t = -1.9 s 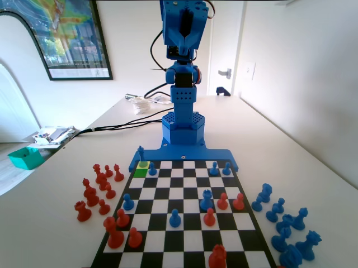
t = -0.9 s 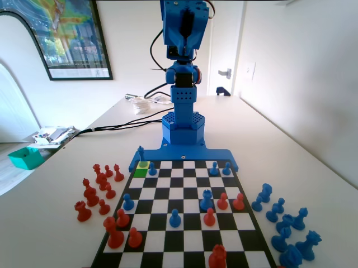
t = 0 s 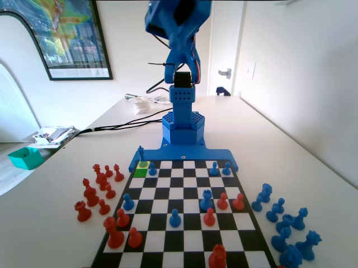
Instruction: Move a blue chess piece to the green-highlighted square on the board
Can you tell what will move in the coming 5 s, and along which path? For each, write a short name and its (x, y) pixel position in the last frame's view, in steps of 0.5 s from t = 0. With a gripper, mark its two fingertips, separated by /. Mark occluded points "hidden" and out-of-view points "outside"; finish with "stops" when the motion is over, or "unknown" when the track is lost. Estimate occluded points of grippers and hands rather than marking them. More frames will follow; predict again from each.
gripper: (175, 65)/(179, 66) (130, 99)/(133, 99) (121, 139)/(132, 138) (129, 166)/(141, 165) (131, 166)/(142, 166) (129, 163)/(140, 163) (132, 165)/(143, 165) (134, 163)/(145, 163) (136, 167)/(145, 167) (139, 166)/(145, 166) (139, 166)/(143, 166)

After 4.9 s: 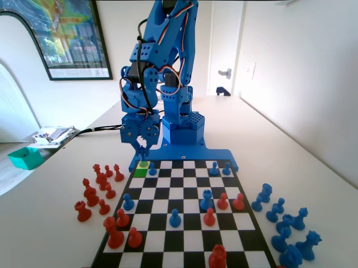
blue chess king: (143, 157) (143, 157) (142, 155) (140, 159) (138, 163) stops
gripper: (139, 166)/(143, 166) (139, 166)/(142, 166) (139, 165)/(142, 165) (135, 167)/(137, 167) (133, 172)/(136, 172) (134, 175)/(137, 175) (136, 175)/(146, 175) (138, 165)/(150, 164) (142, 133)/(143, 133) (163, 98)/(163, 98) (180, 79)/(180, 79)

